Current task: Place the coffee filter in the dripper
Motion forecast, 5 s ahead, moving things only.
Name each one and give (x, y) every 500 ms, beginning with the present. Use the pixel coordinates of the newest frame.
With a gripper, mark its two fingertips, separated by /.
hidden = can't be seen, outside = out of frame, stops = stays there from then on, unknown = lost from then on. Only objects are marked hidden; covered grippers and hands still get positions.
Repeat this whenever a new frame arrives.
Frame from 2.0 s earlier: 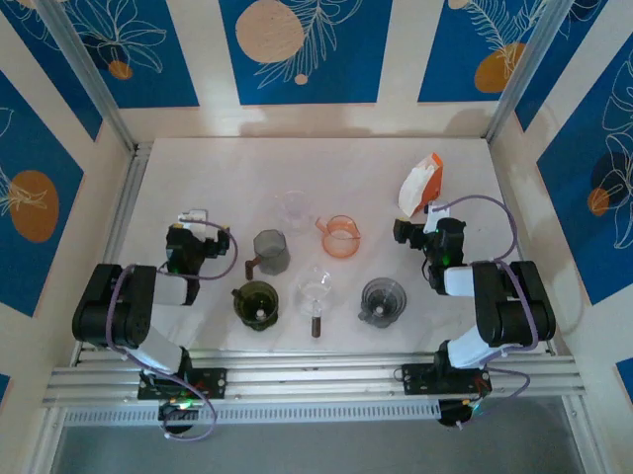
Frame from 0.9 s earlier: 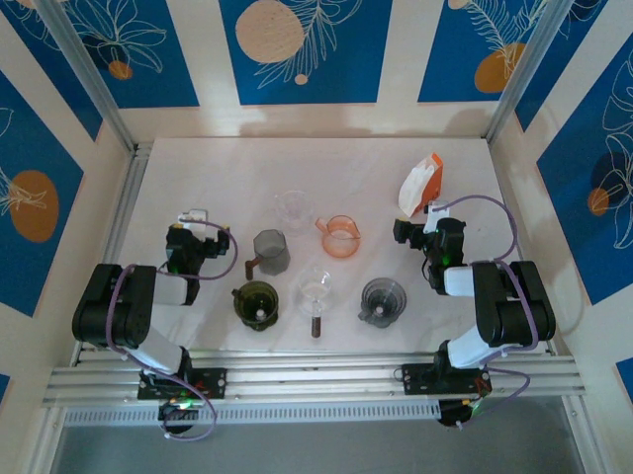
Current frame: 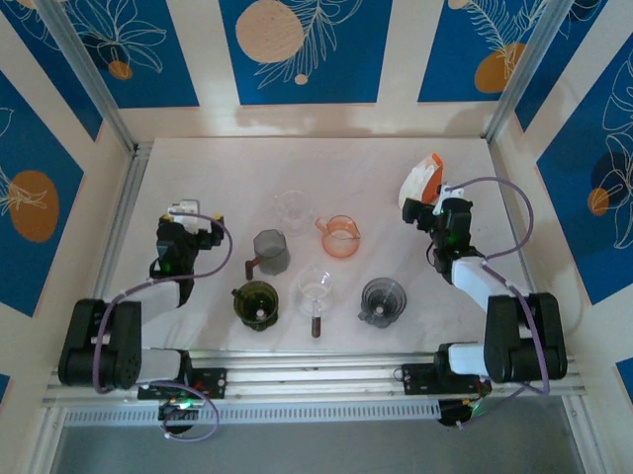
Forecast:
clear plastic dripper: (294, 209) (294, 209) (294, 209) (294, 209) (293, 209) (292, 209) (292, 213) (299, 231) (305, 250) (311, 265) (314, 270)
robot's left gripper: (180, 215)/(215, 216) (144, 214)/(169, 190) (205, 220)/(224, 205) (222, 267)/(243, 256) (223, 273)/(244, 260) (225, 272)/(246, 260) (225, 272)/(247, 259) (224, 270)/(245, 258) stops
robot's right gripper: (413, 201)/(447, 206) (429, 200)/(453, 223) (374, 224)/(406, 233) (342, 253)/(369, 250) (305, 199)/(323, 197) (304, 200)/(316, 199) (305, 203)/(306, 203) (315, 192)/(316, 192) (332, 222)/(333, 222) (333, 260)/(334, 260) (333, 262)/(334, 262)

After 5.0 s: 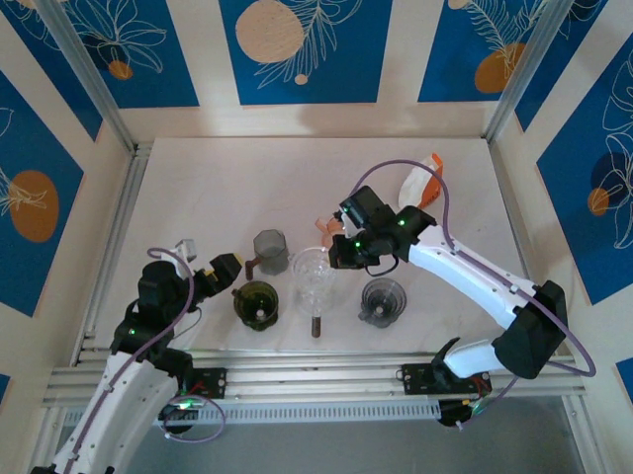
orange and white filter pack: (421, 185) (421, 185) (421, 185) (421, 185) (421, 185) (422, 186) (411, 186) (390, 183) (377, 184) stops
robot's right gripper: (333, 262)/(334, 262) (324, 263)/(340, 262) (358, 226)/(378, 229) (412, 198)/(425, 204) (427, 180)/(439, 187) (427, 185)/(435, 189) (422, 186)/(423, 186) (394, 178)/(394, 178) (386, 180)/(388, 180) (384, 185)/(392, 183) (368, 172)/(379, 173)

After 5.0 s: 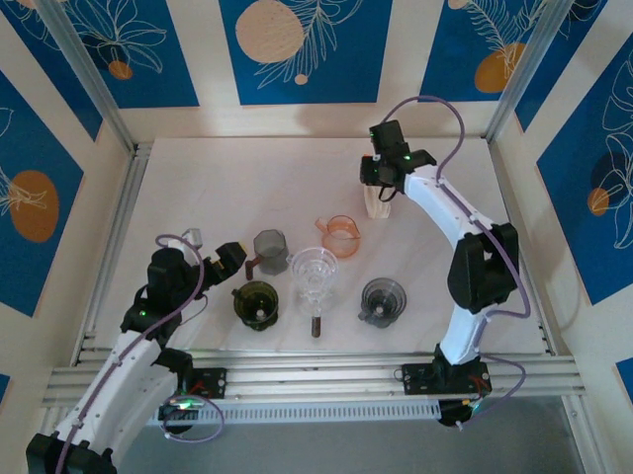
robot's right gripper: (369, 172)/(380, 173) (360, 184)/(368, 185) (370, 176)/(374, 176) (370, 180)/(374, 179) (370, 180)/(375, 180) (370, 183)/(375, 183) (369, 182)/(375, 181) (370, 176)/(375, 175) (369, 183)/(375, 182) (372, 186)/(374, 185) (374, 180)/(375, 180)

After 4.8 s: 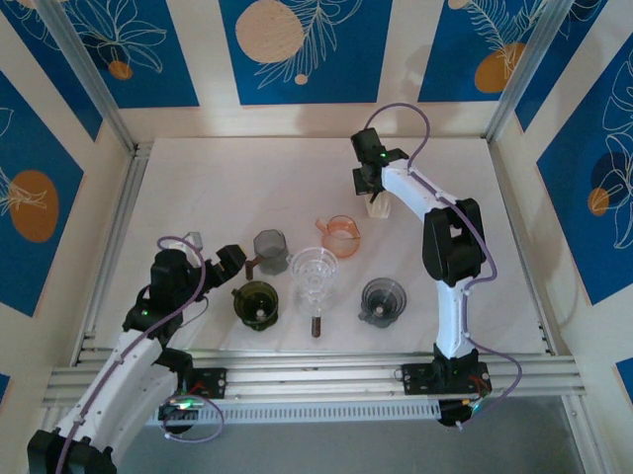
white paper coffee filter: hidden hidden (368, 191) (356, 223) (326, 257) (316, 262) stops
robot's left gripper: (223, 266)/(244, 251) (223, 266)/(244, 251) (226, 267)/(245, 251) (231, 263)/(248, 248) (234, 257)/(250, 245) (246, 245)/(260, 239) (280, 255)/(296, 259) (276, 255)/(293, 258) (259, 247)/(280, 252) (262, 252)/(284, 255) (269, 253)/(293, 257)
robot's right gripper: (373, 183)/(373, 183) (376, 176)/(377, 176) (381, 174)/(382, 174) (371, 219)/(372, 219) (336, 251)/(337, 251) (335, 254)/(336, 254) (334, 253)/(338, 255) (336, 240)/(352, 243) (337, 250)/(352, 253) (335, 257)/(335, 257) (330, 253)/(330, 253)

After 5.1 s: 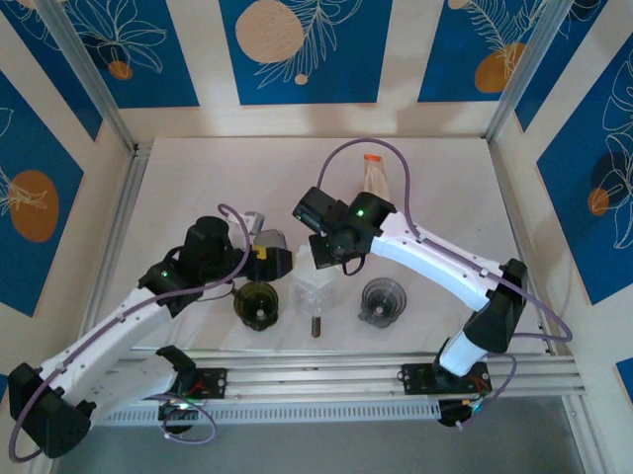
robot's left gripper: (272, 253)/(295, 258) (280, 260)/(296, 263) (281, 262)/(296, 265) (281, 263)/(296, 265) (281, 263)/(296, 266) (281, 264)/(296, 267) (282, 263)/(297, 266) (282, 264)/(298, 266) (280, 260)/(300, 262) (249, 247)/(274, 250) (229, 268)/(257, 265)
robot's right gripper: (330, 254)/(331, 254) (330, 254)/(331, 254) (334, 251)/(343, 248) (332, 257)/(345, 253) (319, 260)/(340, 255) (316, 266)/(337, 261) (318, 274)/(336, 268) (321, 262)/(342, 257) (341, 256)/(362, 254) (344, 280)/(364, 275) (329, 336)/(345, 324)

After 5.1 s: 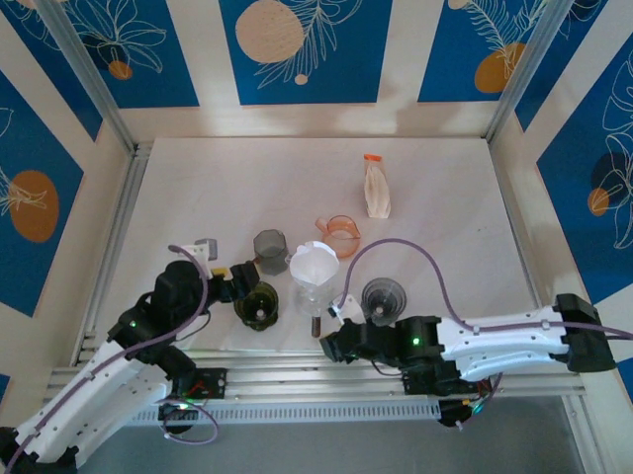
gray glass pitcher with wooden handle: (270, 253) (270, 253) (270, 253) (270, 253) (270, 253) (265, 251) (243, 264) (236, 270) stops
robot's left gripper: (228, 270)/(256, 267) (231, 267)/(254, 260) (239, 251)/(260, 247) (238, 262)/(256, 259) (244, 266)/(258, 264) (243, 264)/(251, 263) (217, 274)/(227, 273) (202, 285)/(227, 277) (208, 275)/(240, 266) (210, 273)/(241, 264) (209, 269)/(239, 260)
robot's right gripper: (325, 337)/(341, 325) (319, 338)/(336, 327) (328, 340)/(345, 329) (335, 335)/(353, 326) (340, 335)/(357, 326) (340, 334)/(357, 325) (341, 335)/(358, 326) (339, 336)/(357, 327) (321, 336)/(348, 322) (316, 328)/(338, 315) (314, 321)/(334, 310)

